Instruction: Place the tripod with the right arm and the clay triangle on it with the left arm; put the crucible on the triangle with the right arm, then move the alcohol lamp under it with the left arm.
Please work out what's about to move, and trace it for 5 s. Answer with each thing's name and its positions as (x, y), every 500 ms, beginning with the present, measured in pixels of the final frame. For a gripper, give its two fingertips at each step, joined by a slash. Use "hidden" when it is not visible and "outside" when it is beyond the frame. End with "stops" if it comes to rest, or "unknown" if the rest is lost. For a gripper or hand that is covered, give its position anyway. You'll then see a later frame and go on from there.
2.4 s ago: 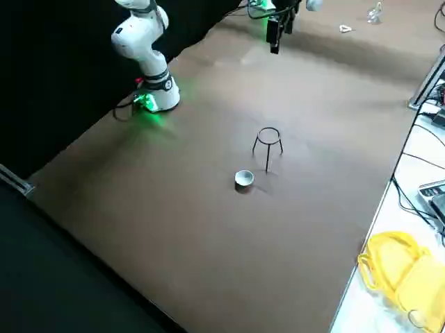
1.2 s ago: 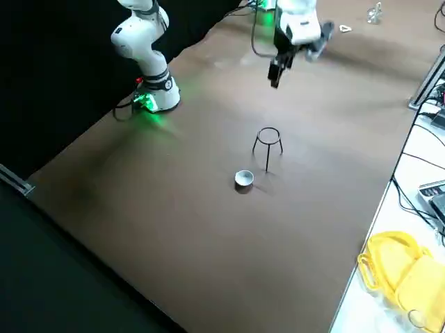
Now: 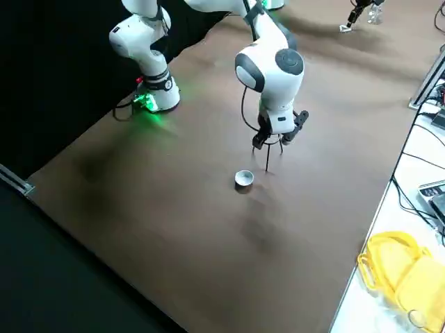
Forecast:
black metal tripod: (268, 147) (268, 147) (268, 147) (279, 139) (293, 119) (314, 79) (325, 60) stops
white clay triangle: (346, 28) (346, 28) (346, 28) (346, 28) (346, 28) hidden hidden hidden (362, 6) hidden hidden
robot's left gripper: (348, 27)/(352, 23) (347, 28)/(350, 25) (346, 28)/(349, 26) (347, 27)/(349, 25) (345, 28)/(347, 26) (344, 28)/(346, 27) (344, 28)/(345, 27) (353, 21)/(354, 20) (361, 6)/(362, 5) (362, 1)/(363, 0) (353, 5)/(354, 4)
robot's right gripper: (259, 147)/(267, 136) (261, 149)/(267, 140) (263, 150)/(267, 144) (270, 145)/(271, 143) (295, 111)/(296, 110) (314, 66)/(315, 65) (325, 52)/(326, 52) (325, 51)/(326, 50) (323, 53)/(324, 52) (321, 53)/(331, 45) (330, 51)/(342, 43)

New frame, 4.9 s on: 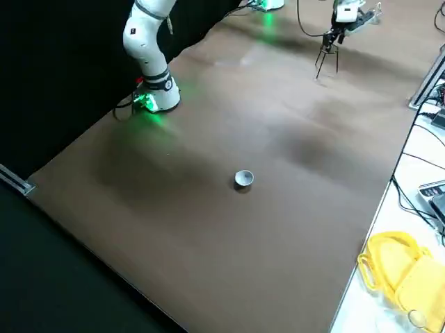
white ceramic crucible: (244, 178) (244, 178) (244, 178) (244, 178) (244, 178) (244, 178) (244, 178) (258, 158) (281, 124) (303, 91) (316, 66)
robot's left gripper: (357, 3)/(357, 2) (337, 20)/(337, 19) (327, 30)/(327, 29) (327, 37)/(328, 36) (327, 42)/(327, 41) (327, 42)/(327, 41) (329, 43)/(329, 42) (330, 43)/(331, 40) (355, 17)/(355, 11) outside (377, 0)/outside
robot's right gripper: (328, 51)/(339, 43) (319, 74)/(331, 64) (295, 120)/(306, 108) (271, 170)/(278, 156) (247, 190)/(253, 177) (241, 188)/(245, 177) (240, 187)/(243, 179) (243, 184)/(244, 182) (260, 167)/(261, 165) (294, 106)/(295, 105) (318, 54)/(319, 53)

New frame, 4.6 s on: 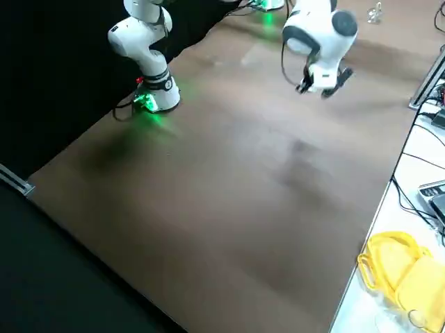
white ceramic crucible: (308, 84) (318, 61) (328, 39) (329, 38) (329, 40) (330, 42) stops
robot's left gripper: outside (377, 1)/outside (380, 5)/outside (380, 5)/outside (382, 2)/outside outside outside outside outside (374, 6)/(390, 7) (370, 11)/(385, 12)
robot's right gripper: (302, 93)/(303, 92) (320, 47)/(321, 47) (324, 39)/(325, 38) (326, 43)/(327, 42) (326, 46)/(327, 45) (327, 46)/(328, 45) (327, 48)/(328, 47) (325, 51)/(330, 46) (326, 52)/(336, 43) (329, 52)/(340, 42) (314, 71)/(323, 58)

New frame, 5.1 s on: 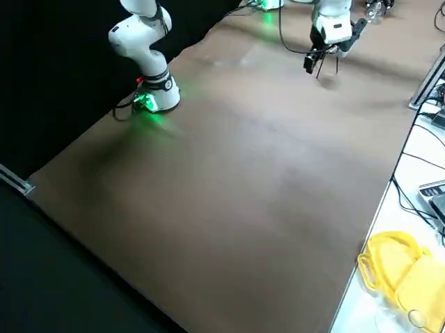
glass alcohol lamp: (375, 14) (373, 17) (371, 20) (369, 23) (356, 33) (344, 44) (335, 52) (333, 56) stops
robot's left gripper: (369, 11)/(385, 13) (366, 16)/(381, 18) (367, 19)/(380, 21) (359, 27)/(372, 31) (339, 40)/(352, 45) (333, 47)/(345, 53) (325, 56)/(337, 62) (324, 55)/(339, 62) (328, 55)/(343, 62) (335, 51)/(350, 57) (338, 51)/(348, 55)
robot's right gripper: (308, 73)/(318, 59) (301, 66)/(313, 50) (281, 48)/(296, 33) (270, 48)/(282, 32) (270, 48)/(282, 32) (272, 48)/(284, 32) (271, 50)/(284, 33) (271, 52)/(283, 36) stops

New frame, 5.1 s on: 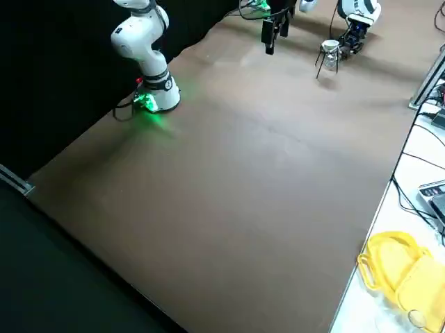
glass alcohol lamp: (332, 59) (328, 60) (325, 62) (323, 64) stops
robot's left gripper: (336, 52)/(347, 55) (331, 53)/(342, 57) (324, 55)/(334, 60) (321, 56)/(332, 61) (326, 54)/(340, 60) (349, 35)/(365, 42) (366, 11)/(382, 20) outside outside outside outside

